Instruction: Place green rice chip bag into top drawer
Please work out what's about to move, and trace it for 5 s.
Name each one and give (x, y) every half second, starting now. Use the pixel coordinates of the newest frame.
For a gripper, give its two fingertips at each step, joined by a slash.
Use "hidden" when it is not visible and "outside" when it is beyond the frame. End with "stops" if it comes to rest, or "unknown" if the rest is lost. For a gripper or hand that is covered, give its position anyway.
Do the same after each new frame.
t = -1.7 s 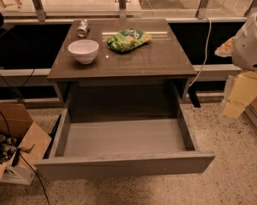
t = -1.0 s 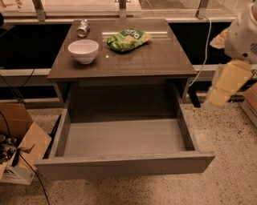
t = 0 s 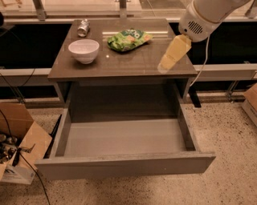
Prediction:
robot gripper with yellow fingers: (162, 72)/(161, 64) (152, 68)/(152, 60) (142, 64)/(142, 55) (133, 58)/(133, 49) (125, 51)/(126, 40) (116, 50)/(119, 39) (108, 49)/(111, 38) (110, 48)/(113, 37) (114, 48)/(116, 38) stops

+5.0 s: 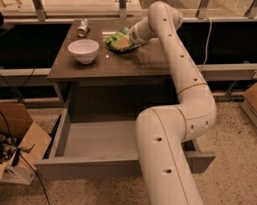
green rice chip bag: (126, 40) (126, 40) (126, 40) (126, 40) (126, 40) (129, 39) (130, 39) (130, 39) (132, 38) (133, 36) (134, 33)
robot gripper with yellow fingers: (116, 48)/(117, 38) (116, 48)/(117, 38) (116, 48)/(117, 38) (116, 48)/(117, 38) (116, 48)/(117, 38) (111, 45)/(115, 36) (110, 43)/(114, 35) (113, 42)/(116, 35) (119, 41)/(121, 36) (121, 38)/(123, 34) (122, 35)/(125, 33)

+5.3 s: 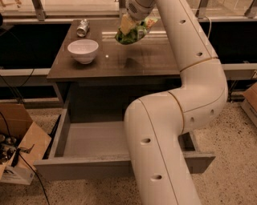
green rice chip bag: (135, 31) (134, 32) (136, 36) (137, 41) (135, 50) (143, 53) (155, 53) (159, 62) (155, 78) (157, 88) (160, 98)
robot gripper with yellow fingers: (123, 34)/(127, 31) (123, 35)/(127, 33) (125, 39)/(129, 36) (127, 44)/(130, 41) (126, 53)/(130, 50) (136, 55)/(140, 52) (148, 54)/(151, 51) (153, 63)/(156, 60) (150, 81)/(153, 77) (154, 91)/(157, 86) (158, 100)/(161, 96)

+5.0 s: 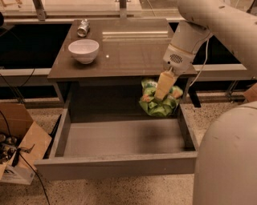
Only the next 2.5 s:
green rice chip bag: (160, 98) (157, 110) (154, 123) (152, 128) (150, 131) (148, 133)
robot gripper with yellow fingers: (158, 100)/(161, 96) (155, 111)/(158, 107) (152, 121)/(155, 118) (150, 126)/(153, 123) (148, 127)/(153, 122) (146, 128)/(152, 120)

